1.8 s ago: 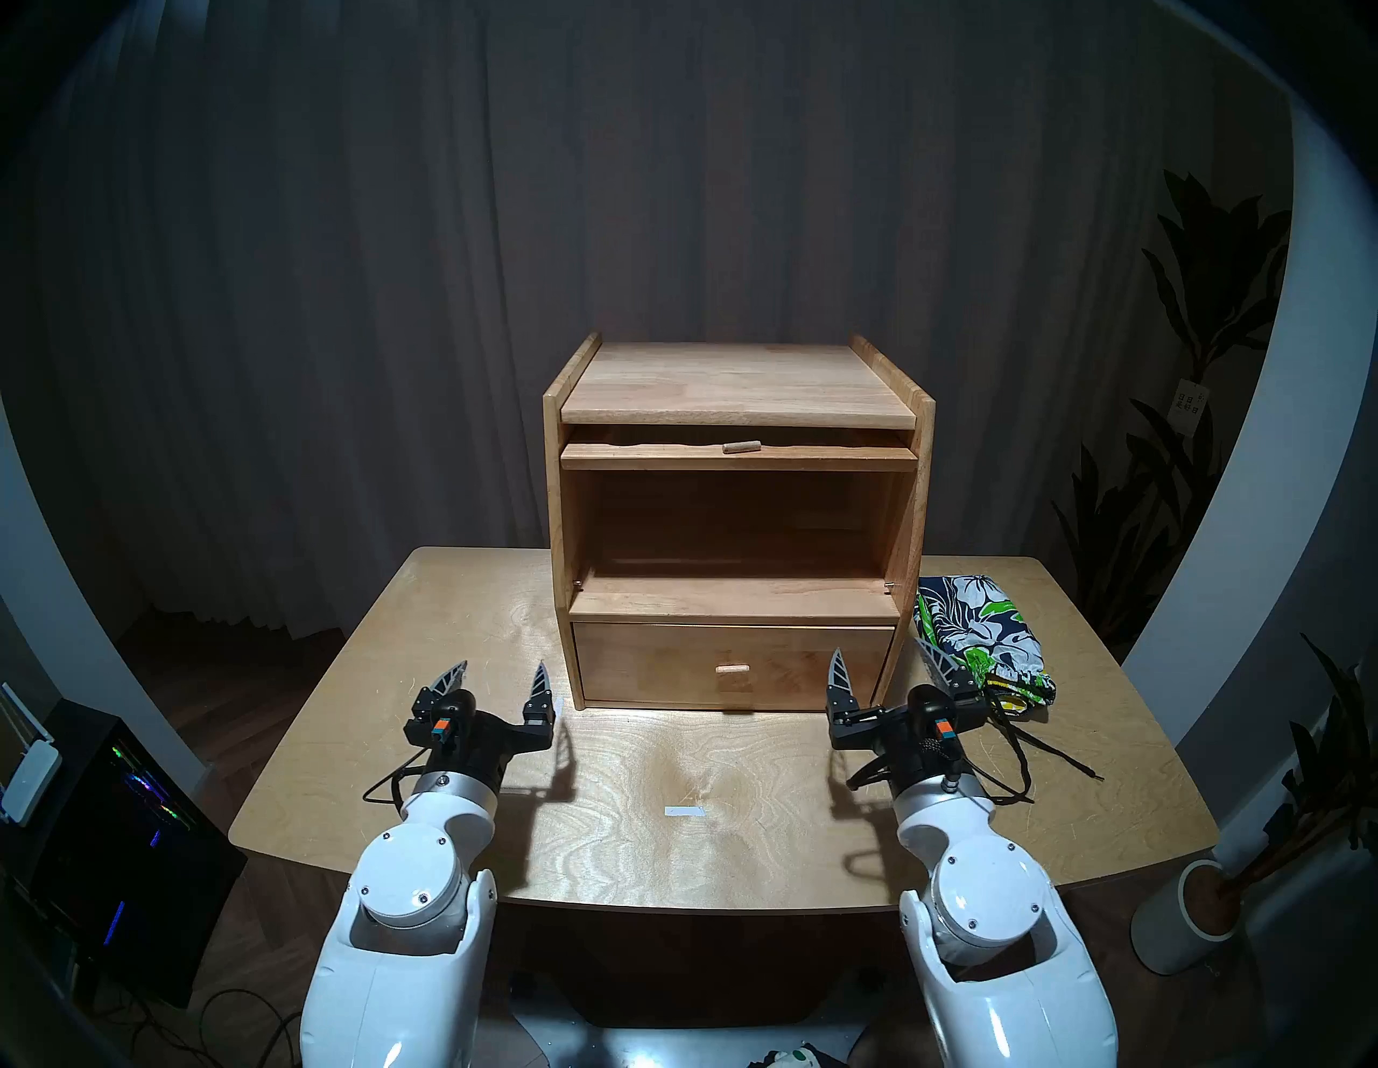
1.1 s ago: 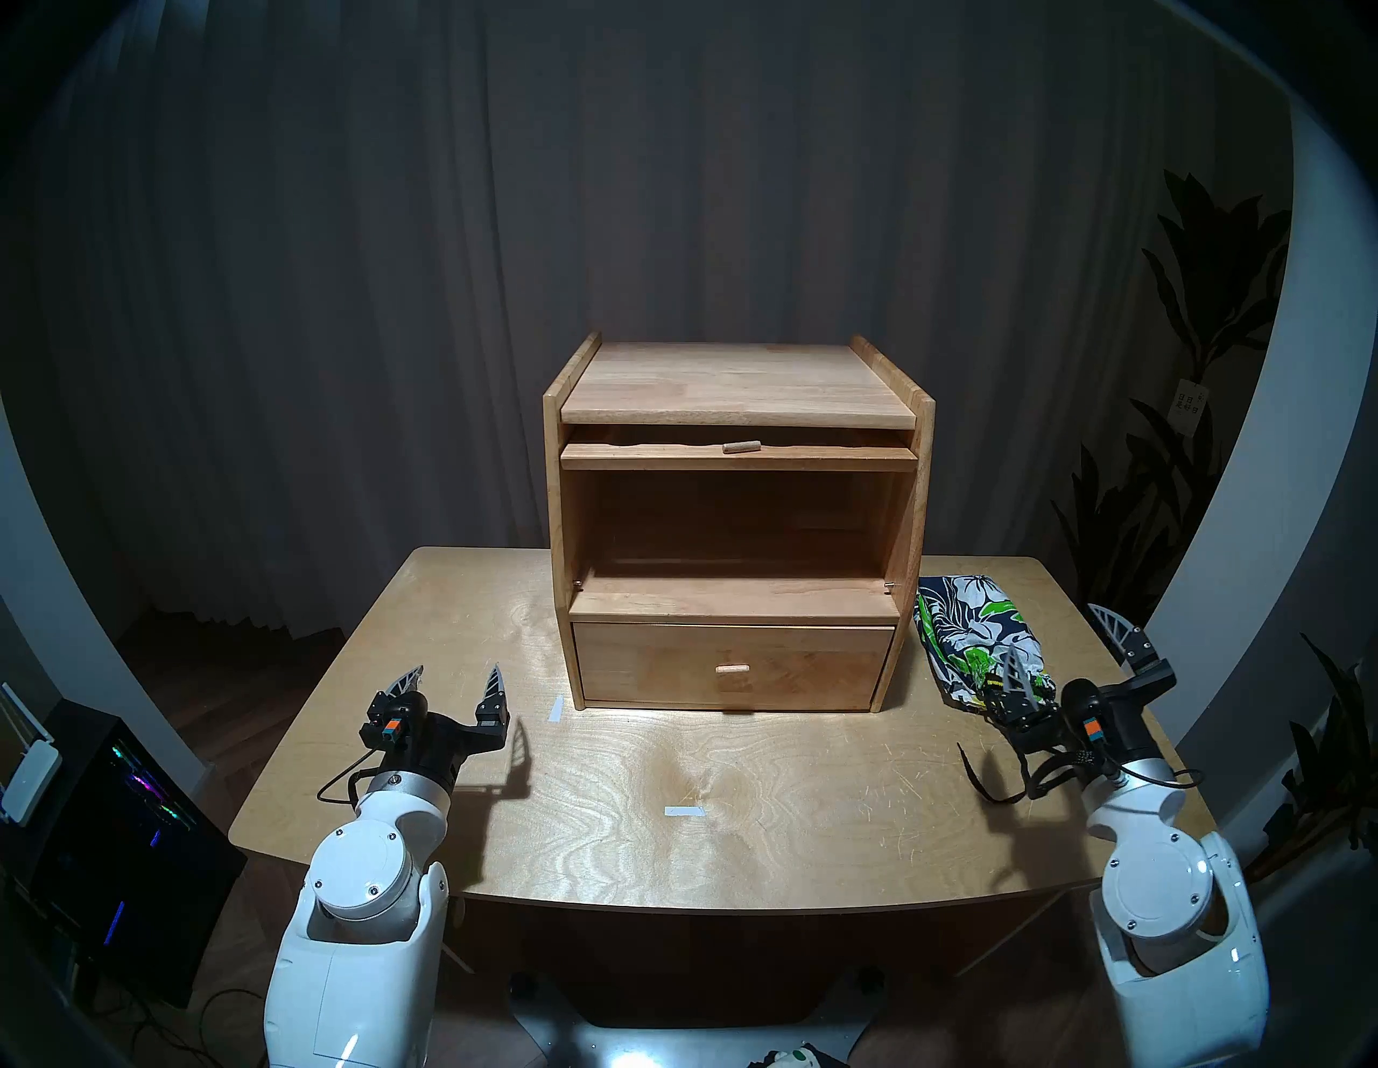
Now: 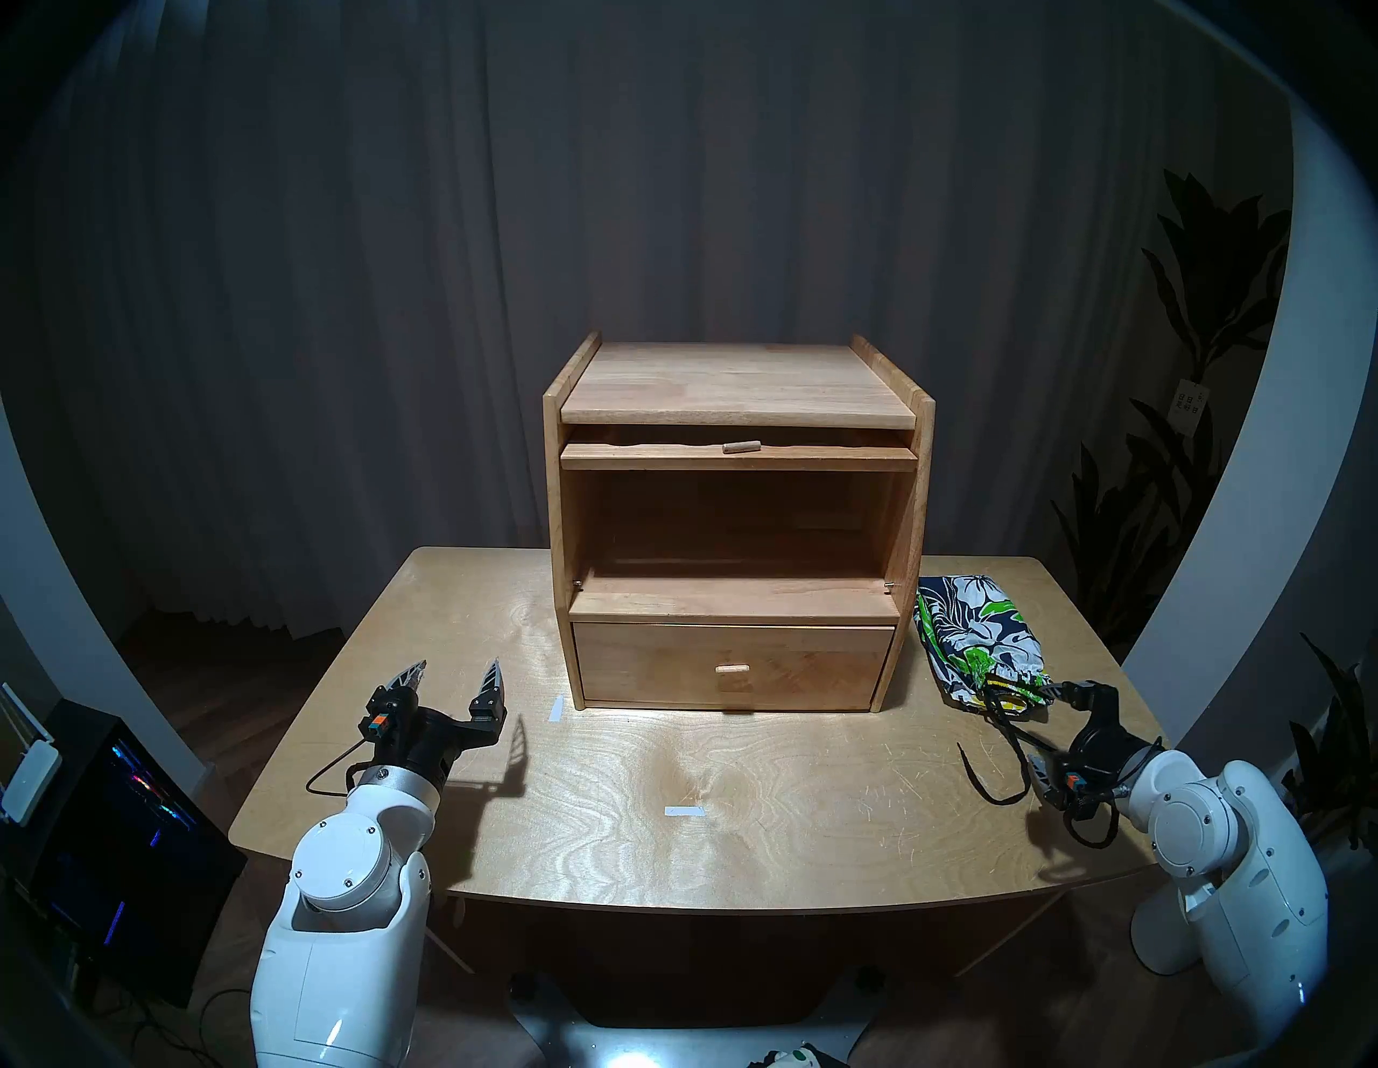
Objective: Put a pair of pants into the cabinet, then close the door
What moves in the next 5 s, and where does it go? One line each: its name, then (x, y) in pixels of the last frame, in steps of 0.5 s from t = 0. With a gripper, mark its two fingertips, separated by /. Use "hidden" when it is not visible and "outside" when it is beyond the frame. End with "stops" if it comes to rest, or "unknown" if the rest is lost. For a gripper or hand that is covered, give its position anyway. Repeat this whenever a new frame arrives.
floral patterned pants: (982, 644) (982, 644) (978, 637) (958, 612) (961, 525) (989, 350) (920, 234) (779, 215) (637, 418) (760, 489) (829, 579)
robot's right gripper: (1036, 694)/(1028, 755) (1024, 679)/(1023, 736) (1014, 657)/(1012, 711) (994, 667)/(994, 669) (991, 523)/(990, 525) (1085, 310)/(1083, 311) (1051, 182)/(1048, 184) (942, 157)/(937, 159) (778, 367)/(774, 369) (877, 449)/(873, 450) (903, 573)/(900, 573)

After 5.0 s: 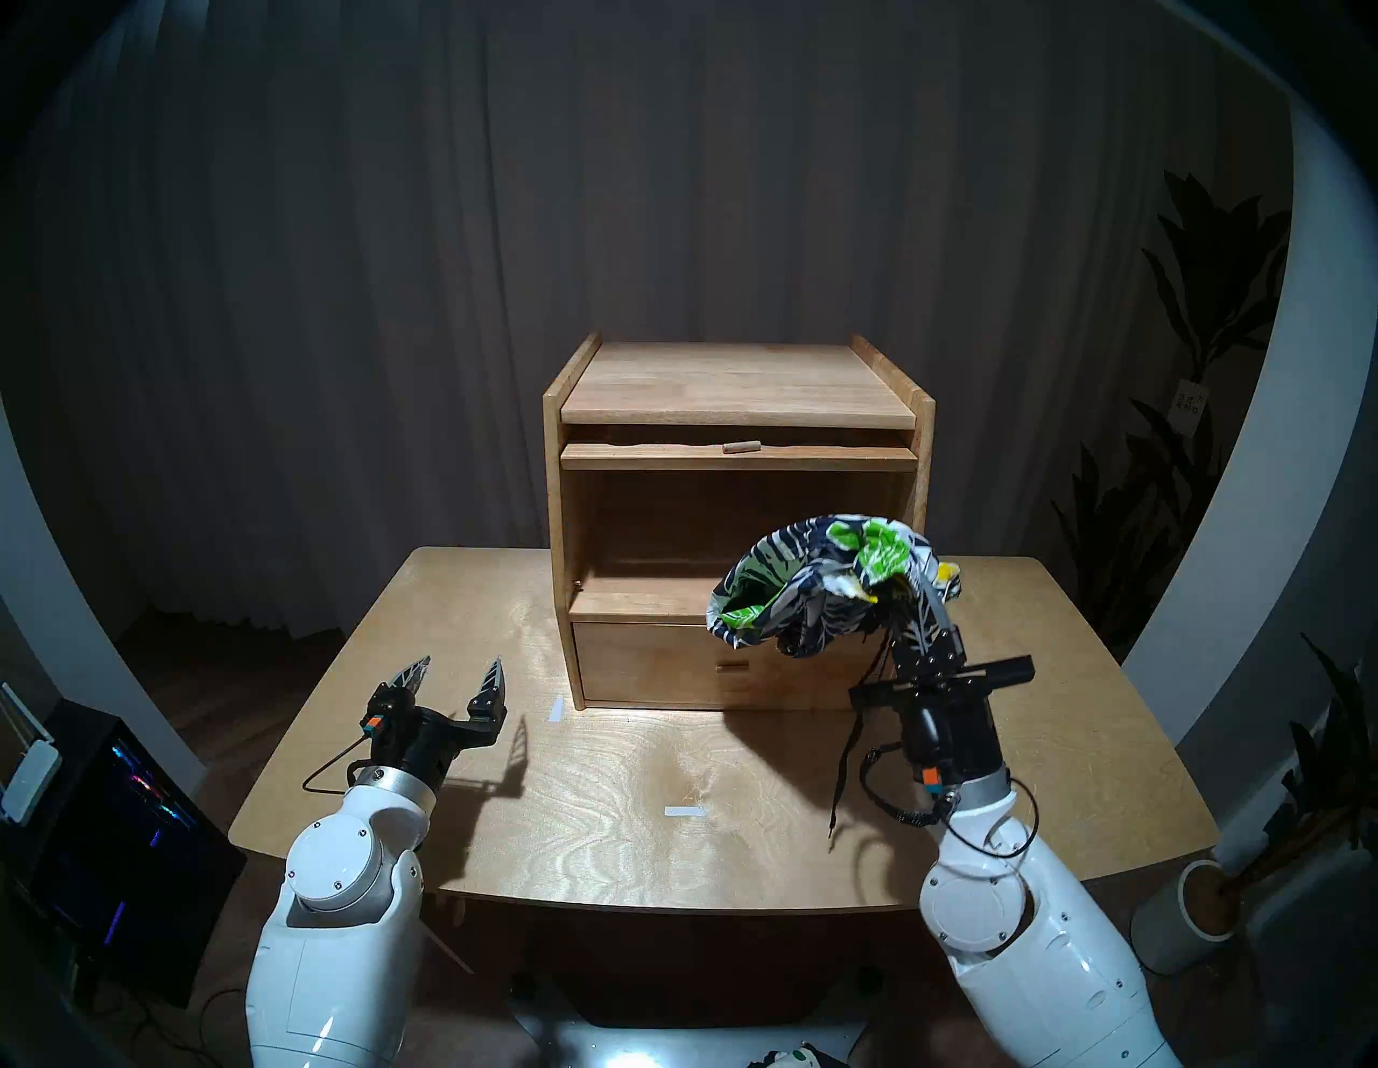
floral patterned pants: (829, 579) (790, 556) (782, 528) (695, 575) (752, 513) (712, 536) (737, 516) (726, 510) (730, 502) stops
robot's right gripper: (903, 573)/(900, 573) (863, 534)/(860, 535) (843, 507)/(841, 508) (781, 566)/(778, 567) (851, 489)/(848, 489) (776, 568)/(774, 568) (812, 542)/(810, 542) (776, 538)/(774, 538) (774, 516)/(771, 516) (760, 505)/(758, 505) (790, 491)/(734, 498)

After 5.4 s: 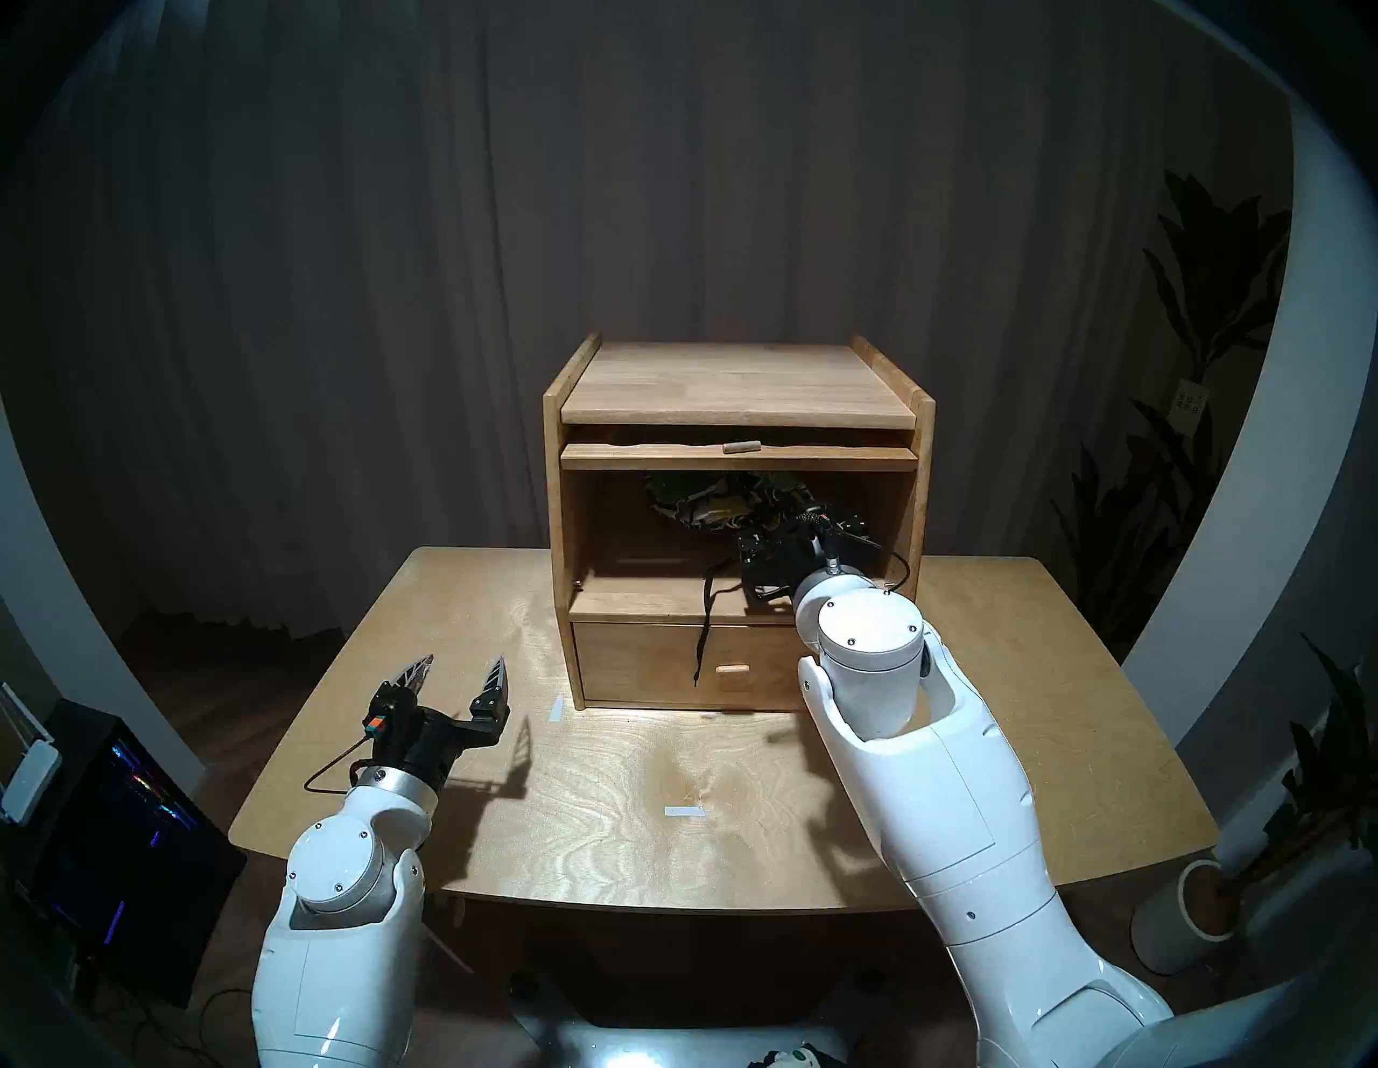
robot's right gripper: (816, 513)/(753, 524) (773, 531)/(768, 532) (766, 549)/(764, 549) (760, 501)/(758, 501) (746, 513)/(744, 513) (741, 480)/(691, 498) (756, 511)/(700, 535) (747, 523)/(688, 549) (725, 583)/(663, 612) (709, 659)/(645, 693) (739, 674)/(671, 717)

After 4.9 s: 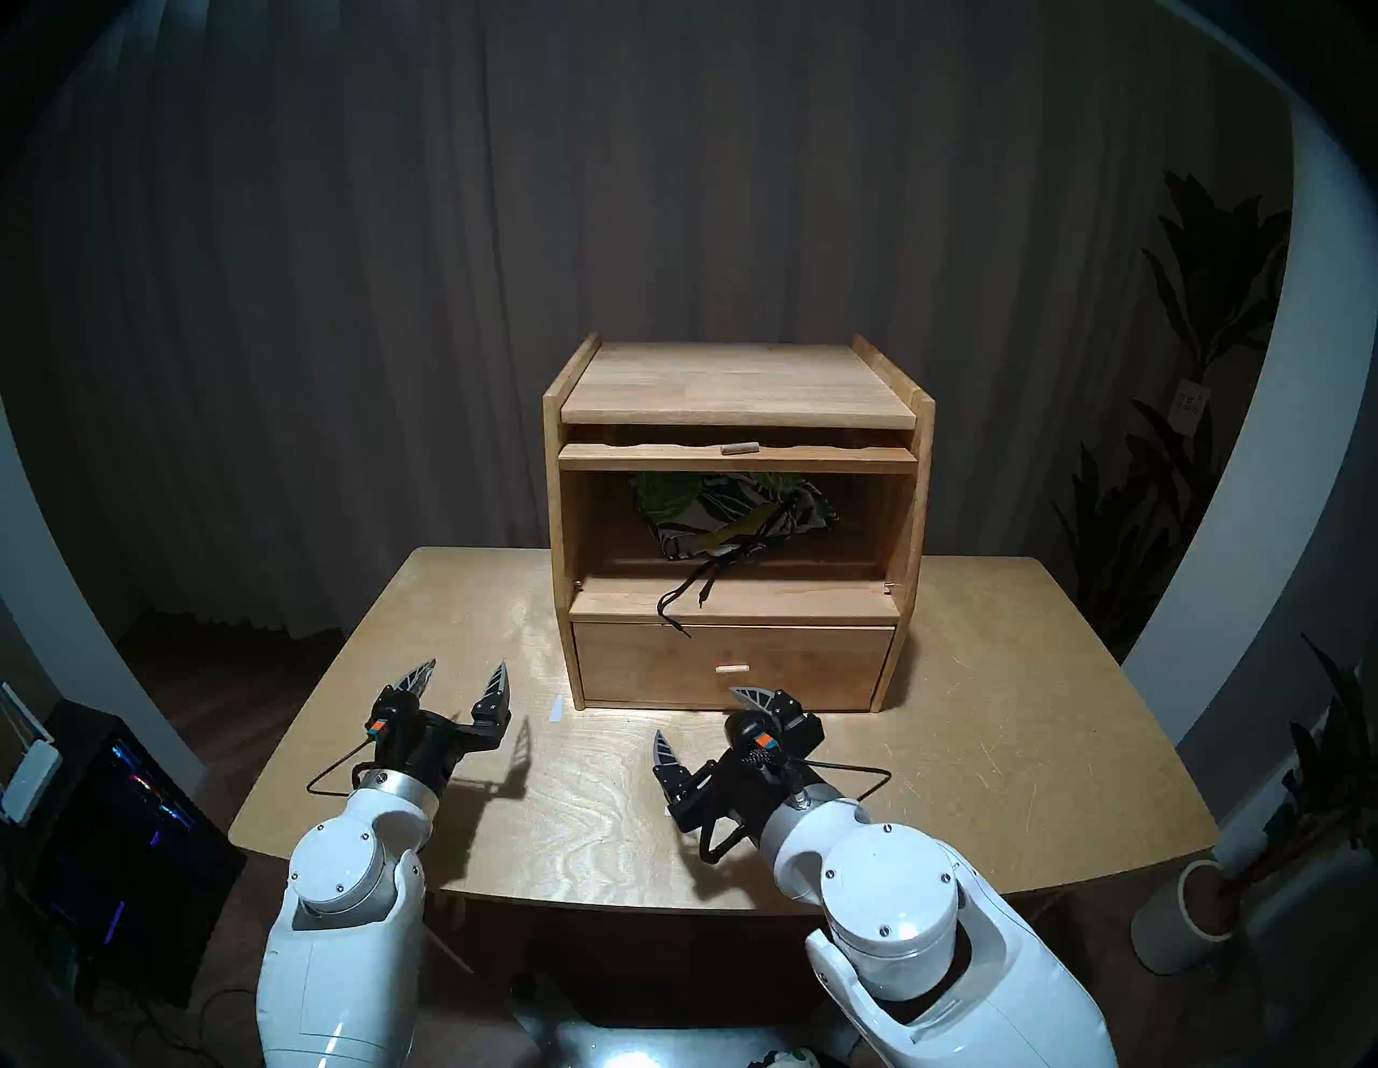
robot's right gripper: (729, 691)/(663, 731) (748, 615)/(678, 669) (717, 597)/(665, 650) (676, 612)/(637, 660) (707, 578)/(657, 620) (726, 605)/(675, 645) (710, 592)/(663, 634) (704, 585)/(661, 625) (697, 600)/(688, 608) (723, 548)/(721, 549) (729, 515)/(727, 516)

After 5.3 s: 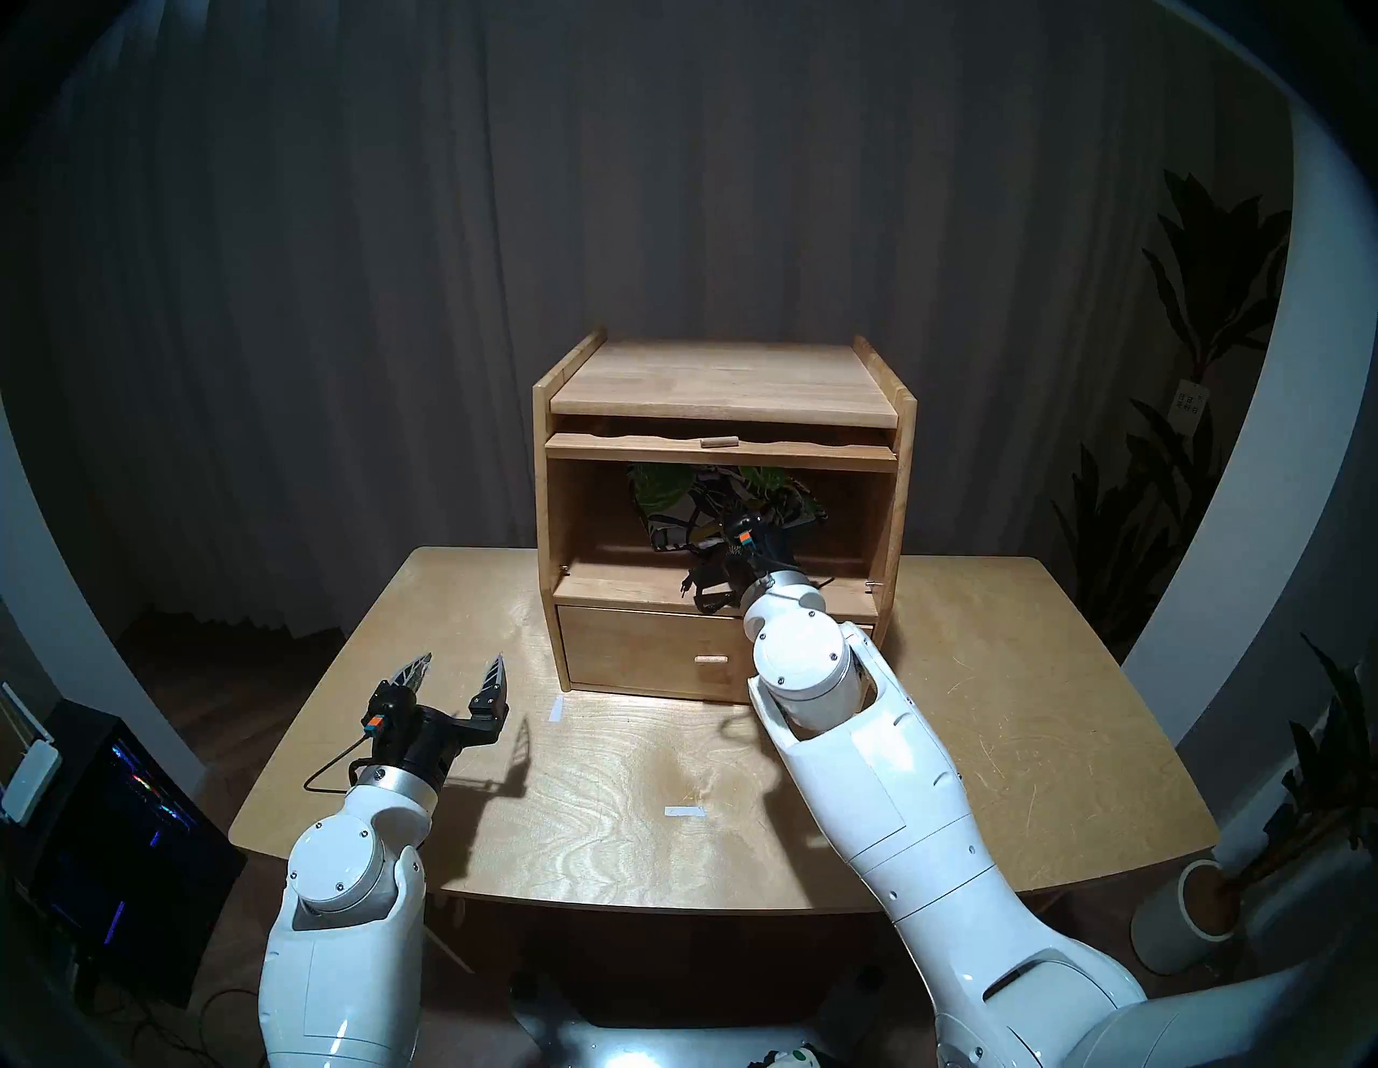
robot's right gripper: (728, 495)/(726, 496) (755, 510)/(753, 511) (755, 485)/(753, 485) (729, 492)/(667, 517) (750, 524)/(684, 548) (764, 553)/(761, 553) (804, 544)/(802, 545) (776, 584)/(774, 586) (751, 575)/(749, 576) (721, 567)/(720, 568) (676, 560)/(675, 561)

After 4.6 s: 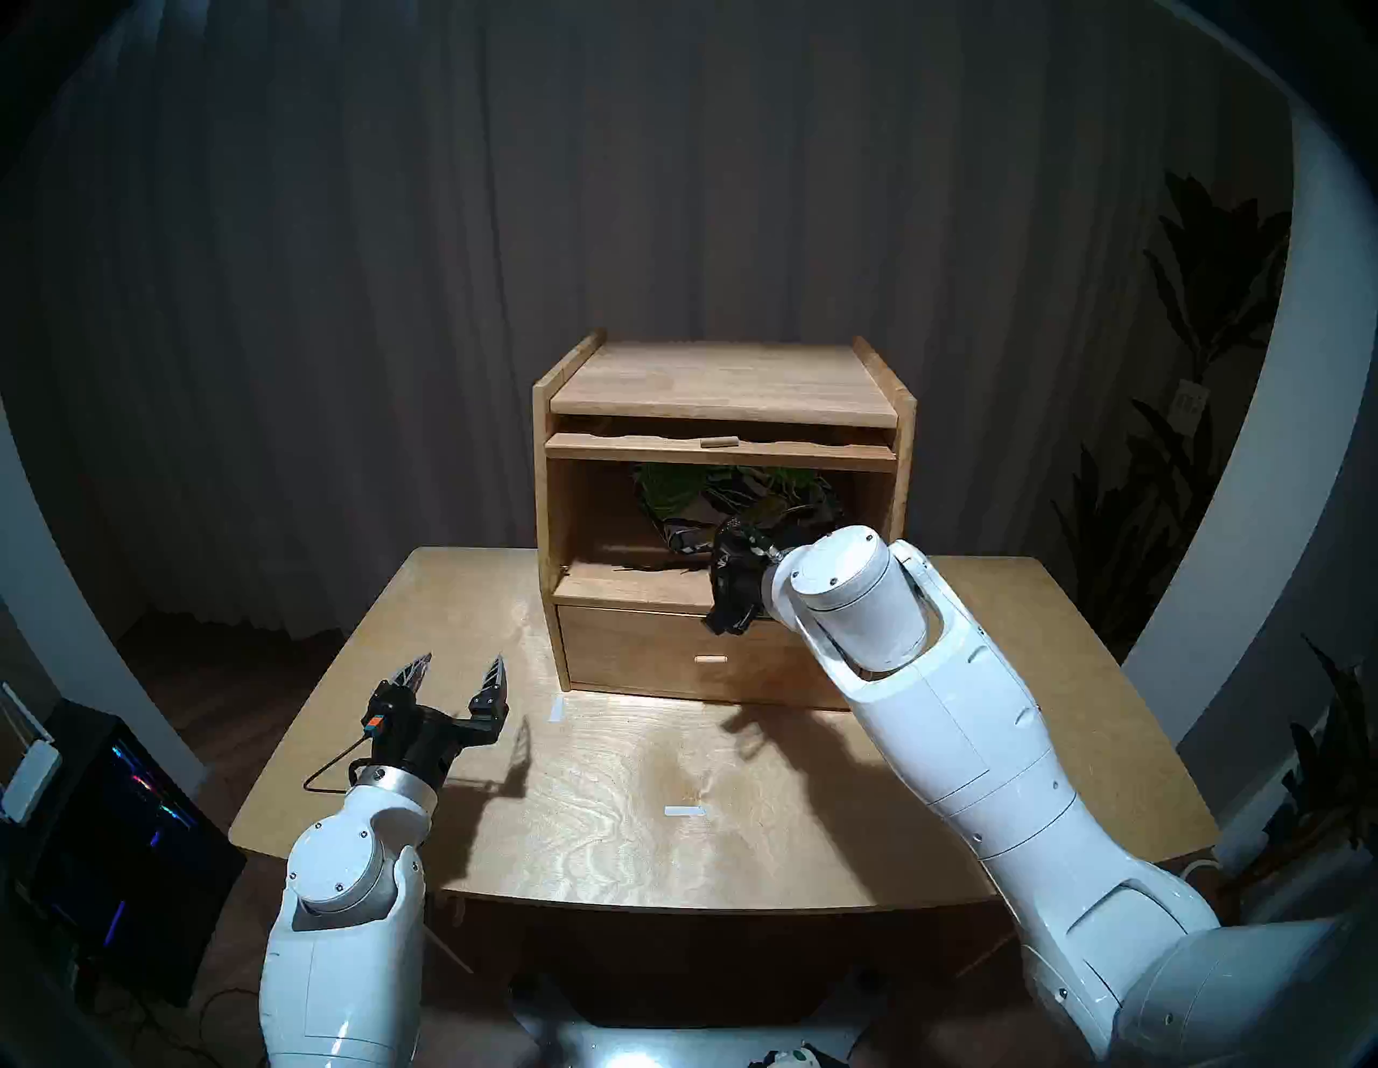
robot's left gripper: (435, 656)/(497, 658) (435, 656)/(497, 658) (435, 656)/(497, 658) (435, 657)/(497, 659) (435, 659)/(497, 661) (436, 661)/(497, 662) (436, 662)/(497, 664) (436, 663)/(497, 664) (458, 663)/(519, 667) (452, 633)/(518, 650) (451, 587)/(507, 635)
robot's right gripper: (714, 567)/(712, 568) (671, 554)/(669, 556) (659, 543)/(657, 544) (629, 556)/(586, 603) (517, 474)/(466, 538) (695, 158)/(609, 216) (987, 188)/(898, 219) (1138, 389)/(1062, 398) (1086, 544)/(1023, 537) (1074, 542)/(1017, 529) (1072, 545)/(1017, 531)

